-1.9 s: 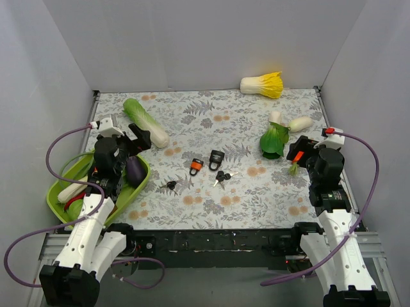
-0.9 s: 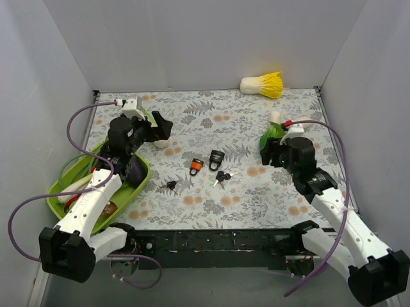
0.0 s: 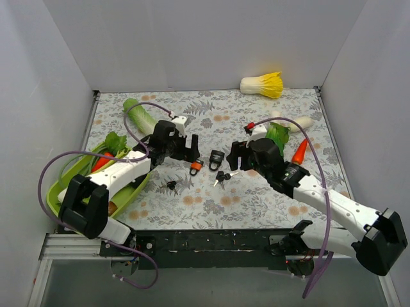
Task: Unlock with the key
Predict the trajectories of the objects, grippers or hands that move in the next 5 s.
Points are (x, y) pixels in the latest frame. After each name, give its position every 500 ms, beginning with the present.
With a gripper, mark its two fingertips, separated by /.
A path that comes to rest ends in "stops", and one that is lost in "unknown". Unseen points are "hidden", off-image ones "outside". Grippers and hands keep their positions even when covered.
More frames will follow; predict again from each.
orange and black padlock: (196, 167) hidden hidden hidden (195, 159) (195, 159) (195, 158) (198, 153) (201, 152) (206, 152) (206, 152)
robot's left gripper: (180, 150)/(199, 155) (182, 168)/(201, 179) (174, 161)/(194, 172) (167, 146)/(188, 154) (165, 145)/(186, 150) (179, 163)/(188, 165) (186, 165)/(193, 166) (181, 152)/(188, 153) (187, 147)/(195, 149) (179, 142)/(200, 146) (171, 175)/(194, 178)
robot's right gripper: (227, 157)/(243, 154) (234, 163)/(250, 160) (234, 165)/(249, 162) (231, 168)/(246, 165) (232, 172)/(246, 169) (230, 174)/(244, 171) (230, 174)/(244, 171) (233, 176)/(247, 173) stops

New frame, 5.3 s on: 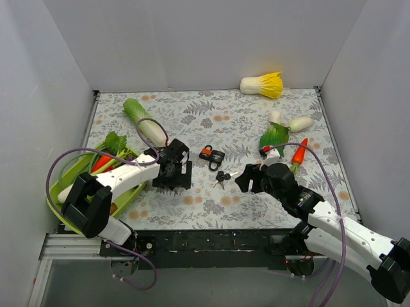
small set of black-headed keys: (170, 186) hidden hidden hidden (199, 179) (199, 179) (199, 178) (199, 178) (201, 179) (202, 181) hidden
robot's left gripper: (163, 187)/(186, 188) (164, 186)/(180, 187) (187, 184)/(199, 184) (186, 174)/(205, 178) (184, 176)/(198, 184) (190, 176)/(195, 179) (190, 175)/(195, 179) (188, 177)/(193, 180) (191, 177)/(192, 178) (199, 187)/(200, 188) (204, 187)/(205, 188)
robot's right gripper: (235, 179)/(249, 177) (238, 179)/(252, 176) (238, 179)/(251, 177) (237, 181)/(251, 178) (237, 181)/(250, 179) (237, 181)/(251, 179) (237, 181)/(251, 179) (238, 181)/(251, 179) (238, 183)/(251, 180) (235, 179)/(248, 177) (221, 178)/(232, 176)

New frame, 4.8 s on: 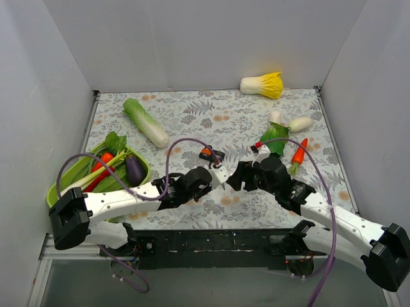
small set of black-headed keys: hidden hidden (202, 193) (204, 191) (213, 186) (216, 185) (217, 188) (218, 191) (217, 192) hidden hidden
robot's left gripper: (202, 183)/(203, 185) (202, 190)/(202, 191) (196, 186)/(196, 188) (195, 192)/(195, 193) (208, 182)/(208, 183) (210, 179)/(210, 180) (211, 183)/(211, 184) (214, 184)/(214, 185) (214, 183)/(214, 184) (210, 178)/(211, 188) (209, 157)/(224, 182)
robot's right gripper: (226, 180)/(239, 178) (219, 181)/(229, 179) (217, 185)/(227, 183) (222, 183)/(232, 181) (218, 187)/(227, 183) (219, 190)/(224, 181) (217, 192)/(221, 182) (216, 196)/(218, 188) (214, 193)/(215, 190) (216, 191)/(216, 189) (222, 187)/(224, 185)

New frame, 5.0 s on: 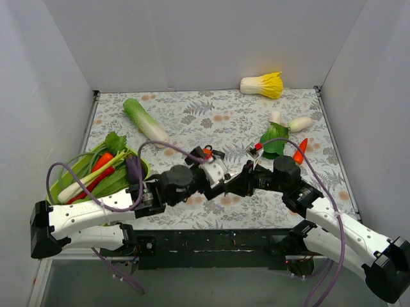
small set of black-headed keys: hidden hidden (225, 183) (223, 185) (220, 187) (217, 186) (216, 182) (214, 185) (214, 186) (215, 186) (220, 184)
robot's left gripper: (208, 155)/(225, 180) (216, 167)/(228, 167) (221, 176)/(229, 173) (225, 175)/(227, 174) (224, 176)/(225, 176) (221, 173)/(222, 173) (220, 172)/(221, 172) (219, 173)/(219, 173) (220, 173)/(221, 173) (220, 173)/(221, 173) (208, 163)/(221, 168)
robot's right gripper: (223, 187)/(224, 185) (227, 186)/(228, 183) (222, 187)/(224, 184) (219, 186)/(220, 184) (219, 184)/(220, 183) (218, 183)/(219, 181) (216, 186)/(220, 176) (213, 186)/(216, 178) (213, 184)/(214, 178) (212, 181)/(212, 181) (218, 180)/(218, 180)

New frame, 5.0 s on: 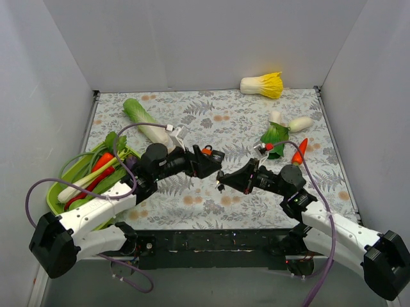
small set of black-headed keys: (220, 184) (236, 177) (236, 177) (236, 178) (236, 178) (236, 179) (236, 180) (236, 181) (237, 181) (233, 182) (221, 180)
robot's left gripper: (207, 160)/(221, 164) (186, 155)/(207, 157) (186, 163)/(204, 167) (189, 160)/(206, 166) (191, 155)/(208, 161) (193, 153)/(209, 158) (196, 152)/(210, 156) (198, 151)/(210, 155) (202, 151)/(209, 153) (205, 156)/(214, 157) (206, 153)/(213, 150)
robot's right gripper: (221, 179)/(221, 179) (236, 174)/(236, 174) (235, 175)/(235, 175) (236, 175)/(236, 175) (237, 175)/(237, 175) (237, 177)/(237, 177) (236, 179)/(236, 179) (236, 179)/(236, 179) (237, 179)/(237, 179) (236, 181)/(236, 181) (220, 179)/(220, 179)

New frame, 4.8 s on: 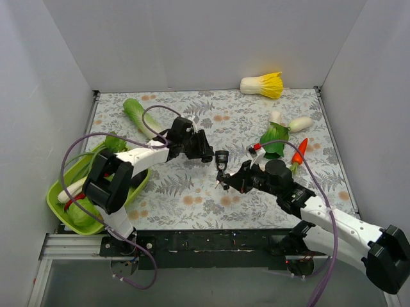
orange and black padlock: (207, 155) (208, 154) (208, 151) (208, 150) (208, 150) (208, 148) (205, 143) (205, 142) (205, 139) (207, 138) (208, 136)
small set of black-headed keys: (225, 182) (213, 178) (211, 171) (211, 170) (211, 169) (210, 167) (208, 163) (209, 161) (208, 158) stops
robot's left gripper: (206, 156)/(213, 154) (207, 155)/(213, 152) (207, 152)/(213, 148) (207, 152)/(213, 148) (207, 152)/(213, 148) (207, 150)/(213, 147) (204, 146)/(211, 142) (204, 144)/(211, 142) (203, 141)/(211, 139) stops
robot's right gripper: (225, 180)/(225, 180) (212, 176)/(212, 176) (210, 169)/(210, 169) (210, 167)/(210, 167) (210, 166)/(210, 166) (210, 165)/(210, 165) (208, 160)/(208, 160) (208, 158)/(208, 158) (208, 154)/(208, 154) stops

